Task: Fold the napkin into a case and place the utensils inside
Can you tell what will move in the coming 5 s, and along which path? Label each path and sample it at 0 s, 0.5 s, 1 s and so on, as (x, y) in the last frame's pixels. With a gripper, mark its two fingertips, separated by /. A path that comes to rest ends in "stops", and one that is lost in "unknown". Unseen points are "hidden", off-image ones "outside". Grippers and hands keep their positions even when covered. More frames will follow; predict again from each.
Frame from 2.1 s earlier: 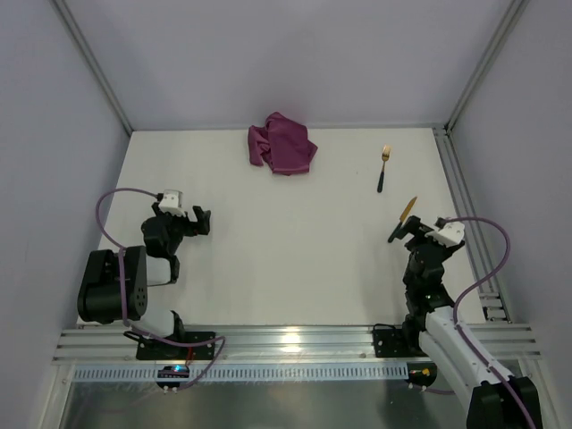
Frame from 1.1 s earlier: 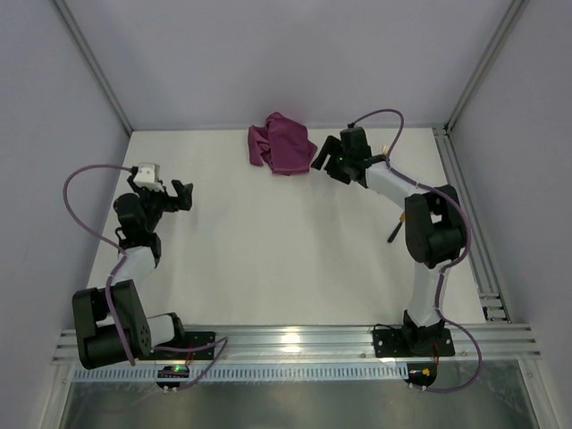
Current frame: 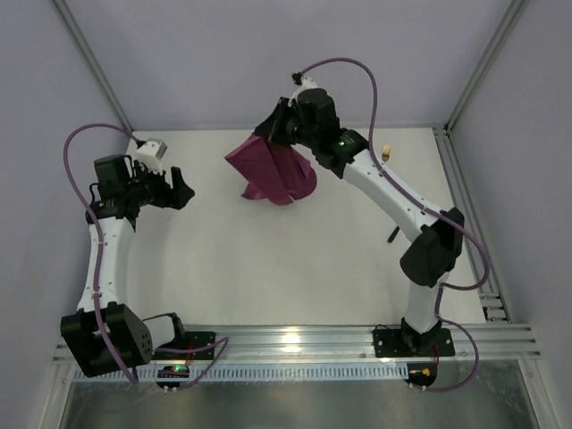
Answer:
purple cloth napkin: (274, 172) (266, 215) (275, 206) (279, 202) (278, 202) (277, 202) (276, 202) (280, 212) (275, 239) (255, 243) (256, 242)
robot's left gripper: (172, 186)/(194, 192) (173, 199)/(195, 209) (198, 236)/(215, 248) (217, 223)/(230, 234) (224, 224)/(237, 231) (236, 230)/(236, 230) (204, 200)/(204, 200) (152, 172)/(152, 172) (144, 173)/(144, 173) (173, 167)/(199, 178) (229, 285)/(232, 311)
robot's right gripper: (258, 130)/(258, 130) (279, 161)/(279, 161) (304, 195)/(317, 199) (299, 236)/(312, 236) (291, 243)/(303, 244) (293, 244)/(293, 244) (322, 189)/(322, 189) (394, 148)/(394, 148) (381, 178)/(381, 178) (323, 205)/(323, 205) (330, 210)/(330, 210)

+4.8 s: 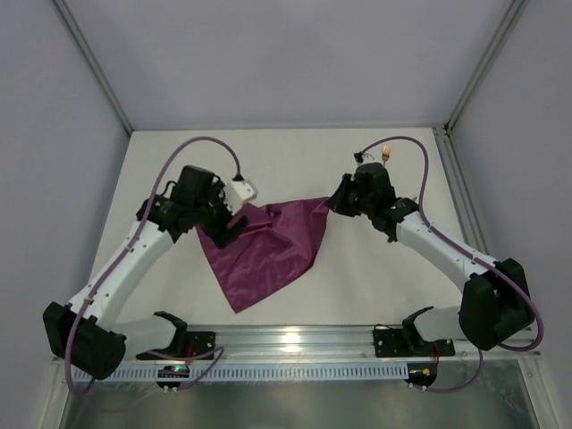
purple cloth napkin: (256, 243) (256, 240) (256, 237) (273, 223) (282, 204) (284, 217) (281, 226) (271, 211) (269, 187) (269, 174) (273, 183)
robot's left gripper: (221, 215)/(237, 237) (239, 286)/(238, 313) (244, 295)/(242, 310) (236, 278)/(236, 278) (185, 196)/(185, 196) (143, 163)/(143, 163) (184, 138)/(184, 138) (208, 146)/(208, 146) (179, 123)/(179, 123) (144, 163)/(144, 163) (169, 152)/(169, 152)
robot's right gripper: (327, 204)/(327, 204) (331, 215)/(331, 215) (333, 215)/(333, 215) (344, 204)/(344, 204) (402, 143)/(402, 143) (420, 158)/(420, 158) (359, 148)/(359, 148) (351, 164)/(351, 164) (379, 131)/(379, 131) (425, 146)/(425, 146) (391, 144)/(391, 144)

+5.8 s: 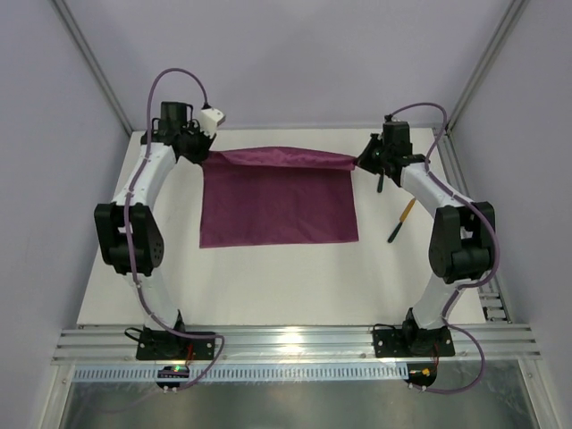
purple cloth napkin: (278, 197) (278, 208) (276, 213) (275, 215) (273, 217) (273, 217) (274, 214) (275, 213) (273, 198) (273, 193) (274, 200)
robot's left gripper: (208, 156)/(208, 156) (204, 209)/(204, 209) (202, 232)/(203, 235) (197, 235)/(202, 247) (200, 264)/(203, 275) (200, 256)/(203, 264) (204, 257)/(204, 257) (199, 230)/(199, 230) (186, 154)/(186, 154) (186, 149)/(186, 149) (191, 206)/(191, 206)
robot's right gripper: (355, 163)/(355, 163) (358, 203)/(358, 203) (356, 219)/(356, 219) (353, 228)/(353, 228) (353, 229)/(353, 229) (353, 230)/(353, 230) (353, 230)/(353, 230) (352, 218)/(352, 218) (340, 143)/(340, 143) (340, 134)/(340, 134) (347, 198)/(347, 198)

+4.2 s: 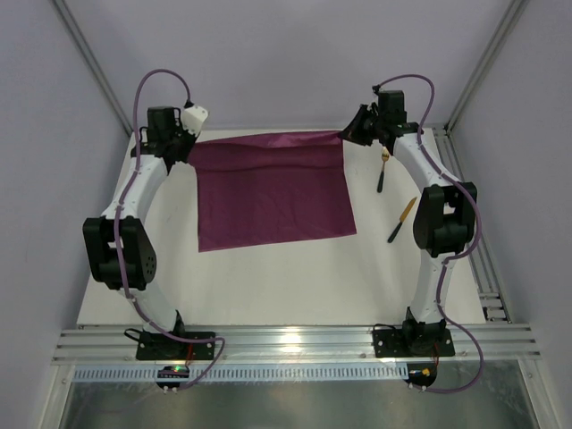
purple cloth napkin: (272, 189) (273, 196) (274, 202) (274, 209) stops
robot's left gripper: (185, 148)/(185, 148) (189, 164)/(189, 164) (190, 217)/(190, 217) (195, 237)/(195, 237) (196, 245)/(196, 245) (197, 249)/(197, 249) (198, 253)/(200, 256) (201, 244)/(202, 245) (203, 247)/(204, 248) (198, 237)/(203, 241) (193, 241)/(199, 245)
robot's right gripper: (339, 137)/(339, 137) (341, 146)/(341, 146) (349, 206)/(349, 206) (354, 218)/(354, 218) (355, 223)/(355, 223) (355, 224)/(355, 224) (353, 223)/(359, 224) (354, 211)/(358, 212) (348, 224)/(348, 224) (351, 216)/(355, 216) (352, 219)/(355, 219)

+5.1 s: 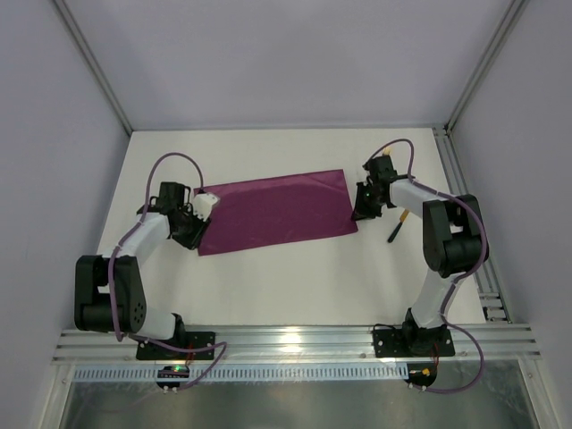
robot's left gripper: (193, 241)/(199, 245) (190, 240)/(196, 244) (205, 195)/(208, 197) (237, 186)/(238, 187) (236, 190)/(237, 190) (236, 189)/(236, 189) (232, 188)/(234, 189) (217, 187)/(219, 188) (203, 185)/(204, 186) (202, 183)/(206, 184) (197, 181)/(202, 183)
robot's right gripper: (353, 219)/(354, 219) (354, 234)/(354, 234) (351, 198)/(354, 199) (296, 195)/(296, 195) (297, 190)/(297, 190) (306, 187)/(306, 187) (332, 186)/(332, 186) (343, 187)/(343, 187) (343, 187)/(343, 187) (348, 185)/(348, 185) (353, 187)/(364, 192)

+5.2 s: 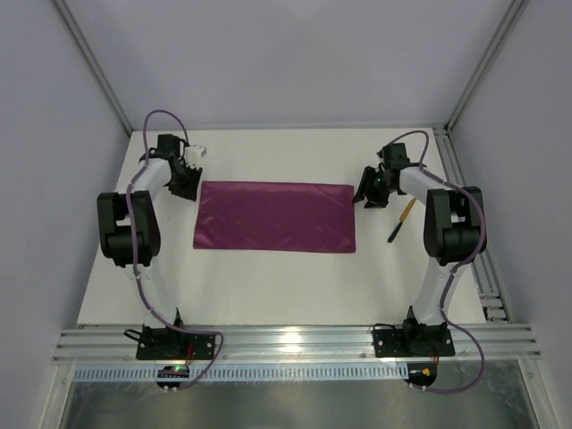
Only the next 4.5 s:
purple cloth napkin: (275, 217) (275, 217) (275, 217) (273, 219) (273, 219) (278, 220) (286, 221) (275, 220) (260, 218) (254, 219)
robot's left gripper: (191, 198)/(196, 200) (192, 206)/(197, 207) (195, 214)/(200, 215) (197, 215)/(202, 216) (198, 216)/(203, 217) (197, 212)/(202, 213) (206, 223)/(211, 224) (211, 229)/(214, 230) stops
robot's right gripper: (353, 202)/(364, 207) (348, 206)/(357, 209) (348, 216)/(357, 220) (342, 223)/(350, 227) (342, 225)/(342, 225) (352, 229)/(352, 229) (363, 233)/(363, 233) (313, 207)/(313, 207) (246, 216)/(246, 216) (232, 218)/(232, 218)

